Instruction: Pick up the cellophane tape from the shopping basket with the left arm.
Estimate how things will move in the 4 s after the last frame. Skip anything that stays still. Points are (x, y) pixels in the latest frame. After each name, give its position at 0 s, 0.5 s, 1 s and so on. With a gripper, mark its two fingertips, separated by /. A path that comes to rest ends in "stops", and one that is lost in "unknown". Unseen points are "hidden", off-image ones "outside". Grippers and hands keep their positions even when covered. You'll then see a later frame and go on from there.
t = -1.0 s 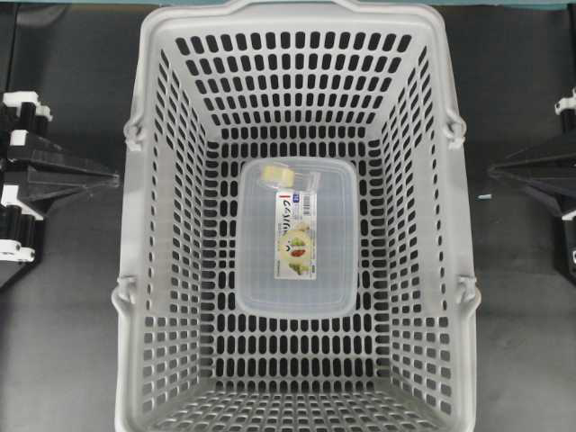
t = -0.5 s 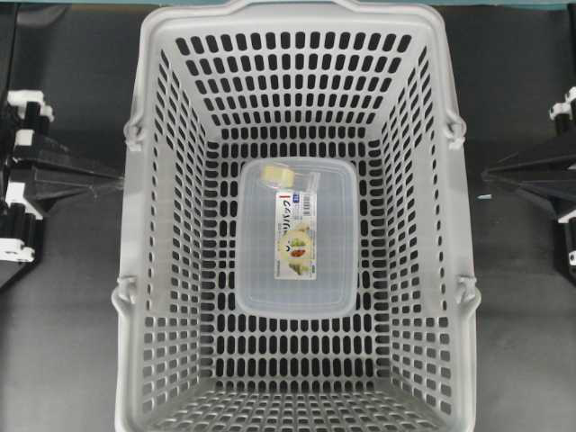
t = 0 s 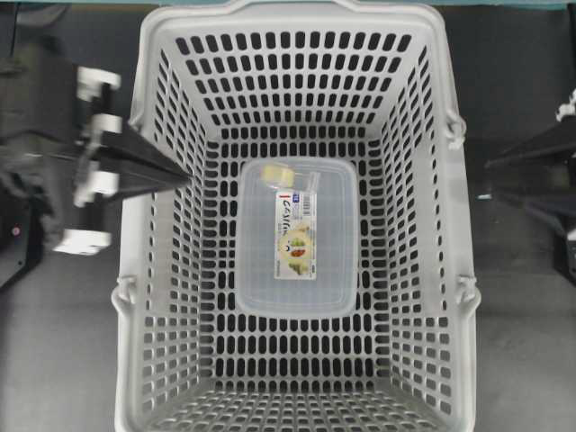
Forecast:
yellowish cellophane tape roll: (296, 246) (296, 246) hidden (296, 246) (296, 246) (304, 246) (308, 235) (305, 226) (303, 226)
robot's left gripper: (190, 176)/(189, 183) (255, 169)/(254, 222) (312, 192)/(309, 259) (316, 212)/(309, 275) (298, 217)/(291, 278) (299, 231)/(294, 268) (311, 203)/(306, 249) (305, 199)/(300, 246) (304, 199)/(299, 246)
robot's right gripper: (513, 204)/(509, 163) (526, 222)/(518, 144) (535, 219)/(526, 140) stops

